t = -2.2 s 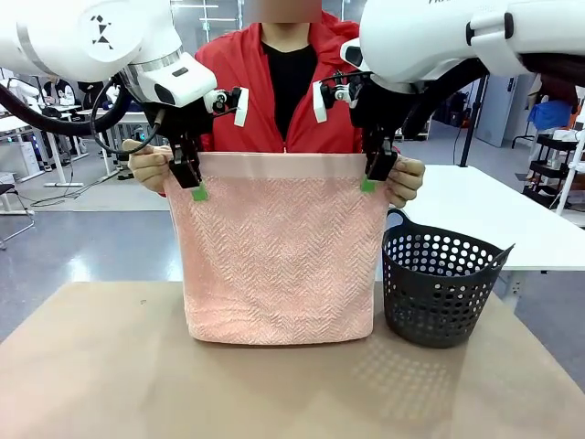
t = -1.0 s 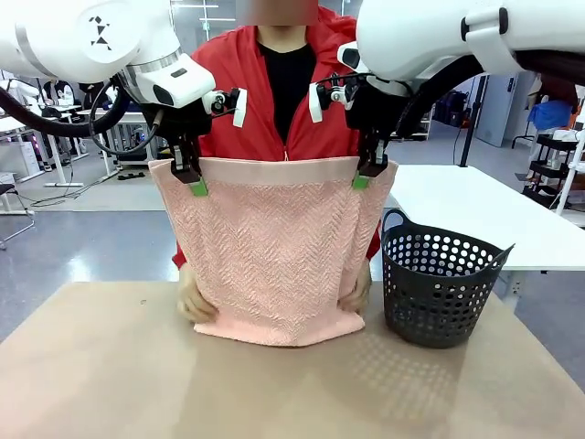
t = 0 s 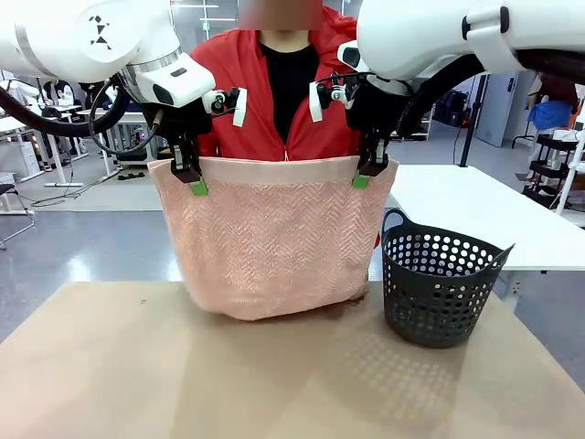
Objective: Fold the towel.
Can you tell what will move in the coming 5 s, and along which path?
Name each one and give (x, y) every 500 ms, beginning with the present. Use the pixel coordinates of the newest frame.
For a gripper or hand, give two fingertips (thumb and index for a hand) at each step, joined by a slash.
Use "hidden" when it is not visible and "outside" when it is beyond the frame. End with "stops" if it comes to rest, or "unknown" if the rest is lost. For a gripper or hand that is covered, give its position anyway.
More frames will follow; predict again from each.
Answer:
pink towel: (274, 236) (271, 238) (274, 215) (274, 203) (276, 217) (274, 215) (275, 215) (275, 211) (272, 204) (259, 277) (257, 314)
hand on the left: outside outside (165, 160)/(157, 174) (166, 140)/(171, 154) (159, 154)/(120, 175) (159, 158)/(162, 172) (163, 160)/(171, 174) (161, 162)/(172, 177) (154, 163)/(172, 179) (166, 260)/(155, 278) (198, 296)/(172, 307)
hand on the right: (355, 284)/(350, 298) (355, 282)/(346, 297) outside (388, 138)/(384, 151) (391, 161)/(397, 173) (388, 162)/(381, 174) (388, 162)/(378, 175) (385, 162)/(374, 175) (379, 160)/(366, 175) (350, 257)/(360, 279) (324, 293)/(345, 302)
robot's left gripper: (203, 194)/(203, 193) (203, 194)/(203, 193) (203, 194)/(203, 193) (203, 194)/(203, 192) (203, 194)/(203, 192) (203, 193)/(203, 192) (202, 200)/(204, 184) (200, 183)/(203, 163) (167, 140)/(166, 112) (67, 121)/(33, 109) (66, 140)/(26, 133)
robot's right gripper: (358, 185)/(359, 187) (358, 185)/(359, 187) (358, 185)/(359, 187) (358, 185)/(359, 187) (358, 185)/(359, 187) (358, 185)/(358, 187) (358, 180)/(359, 191) (368, 145)/(370, 176) (407, 100)/(401, 131) (519, 96)/(488, 111) (512, 129)/(478, 142)

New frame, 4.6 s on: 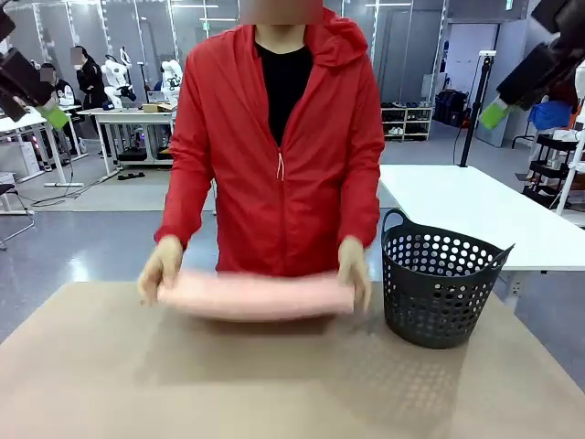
pink towel: (256, 295) (258, 319) (272, 315) (303, 313) (298, 324) (284, 345) (280, 358) stops
black perforated basket: (440, 283) (440, 283) (440, 283) (440, 283) (440, 283) (440, 283) (440, 283) (440, 283) (431, 276) (432, 237) (448, 170)
hand on the left: (169, 284)/(151, 303) (205, 299)/(177, 308) (252, 279)/(238, 288) (329, 271)/(321, 288) (304, 273)/(294, 293) (227, 259)/(223, 268) (205, 271)/(199, 280) (207, 280)/(197, 290) (227, 280)/(219, 290) (275, 276)/(274, 283) (350, 266)/(363, 266)
hand on the right: (343, 281)/(359, 305) (320, 296)/(342, 301) (319, 288)/(336, 297) (331, 279)/(339, 293) (329, 292)/(336, 302) (316, 315)/(332, 325) (336, 299)/(350, 304) (366, 259)/(372, 261) (383, 239)/(393, 240) (399, 209)/(412, 208) (410, 165)/(420, 164)
robot's left gripper: (64, 126)/(26, 117) (66, 139)/(26, 132) (66, 137)/(26, 130) (66, 137)/(26, 130) (66, 137)/(26, 130) (66, 137)/(26, 130) (66, 137)/(26, 130) (66, 137)/(26, 130) (66, 137)/(26, 130) (92, 183)/(55, 179) (141, 261)/(111, 265)
robot's right gripper: (520, 107)/(487, 121) (513, 127)/(479, 139) stops

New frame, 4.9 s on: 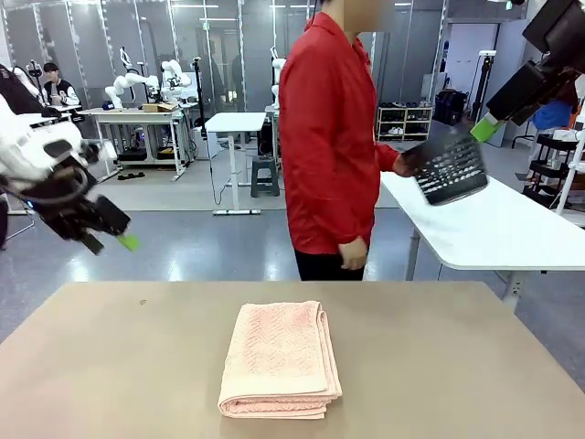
pink towel: (280, 360) (280, 360) (280, 360) (280, 360) (282, 360) (284, 359) (286, 357) (242, 352) (161, 351) (93, 353) (77, 353)
black perforated basket: (448, 169) (448, 172) (459, 177) stops
hand on the left: (345, 267)/(357, 268) (373, 259)/(383, 259) (375, 263)/(386, 263) (361, 270)/(374, 271) (366, 272)/(378, 273) (365, 269)/(376, 268) (362, 263)/(372, 263) (364, 243)/(373, 243) (361, 246)/(371, 246) (363, 249)/(373, 249) (364, 252)/(374, 252)
hand on the right: (408, 168)/(420, 165) (418, 150)/(420, 162) (430, 149)/(428, 166) outside outside outside outside outside outside outside outside
robot's left gripper: (133, 248)/(102, 250) (176, 291)/(149, 302) (221, 320)/(197, 335) (235, 333)/(214, 351) (253, 348)/(245, 358) (258, 354)/(258, 354) (256, 349)/(254, 351) (211, 336)/(209, 338) (127, 334)/(125, 337) (58, 334)/(56, 337) (47, 328)/(33, 341)

